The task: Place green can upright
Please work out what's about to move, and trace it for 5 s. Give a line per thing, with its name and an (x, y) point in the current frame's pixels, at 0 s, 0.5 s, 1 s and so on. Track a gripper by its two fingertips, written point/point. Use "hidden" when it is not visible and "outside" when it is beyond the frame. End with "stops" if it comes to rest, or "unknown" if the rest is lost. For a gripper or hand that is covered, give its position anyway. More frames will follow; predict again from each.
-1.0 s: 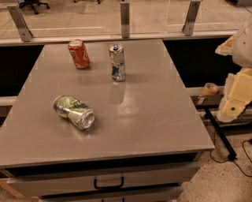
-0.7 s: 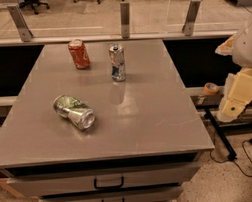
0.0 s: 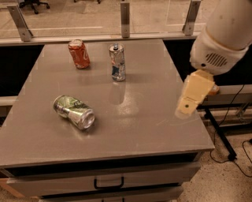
green can: (74, 112) (74, 112) (74, 112) (74, 112) (74, 112) (74, 112) (74, 112) (74, 112) (75, 112) (74, 107) (68, 95)
robot gripper: (181, 116)/(192, 58) (160, 115)/(179, 61) (139, 119)/(163, 67) (117, 126)/(147, 73) (96, 133)/(130, 79) (70, 137)/(113, 83) (45, 140)/(95, 88) (40, 134)/(83, 91) (56, 121)/(75, 97) (54, 112)/(72, 92) (44, 94)/(61, 78)

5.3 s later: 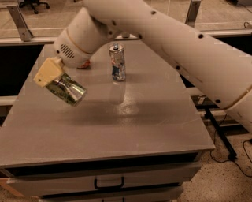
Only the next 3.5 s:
green can: (65, 87) (78, 84) (89, 80) (95, 81) (100, 84) (105, 86) (110, 88) (113, 90)
robot gripper: (38, 82)/(54, 68) (56, 76)/(66, 64) (73, 75)/(75, 62) (82, 79)/(82, 62) (90, 82)/(89, 64) (100, 90)/(97, 62) (111, 98)/(105, 59) (121, 101)/(114, 56)

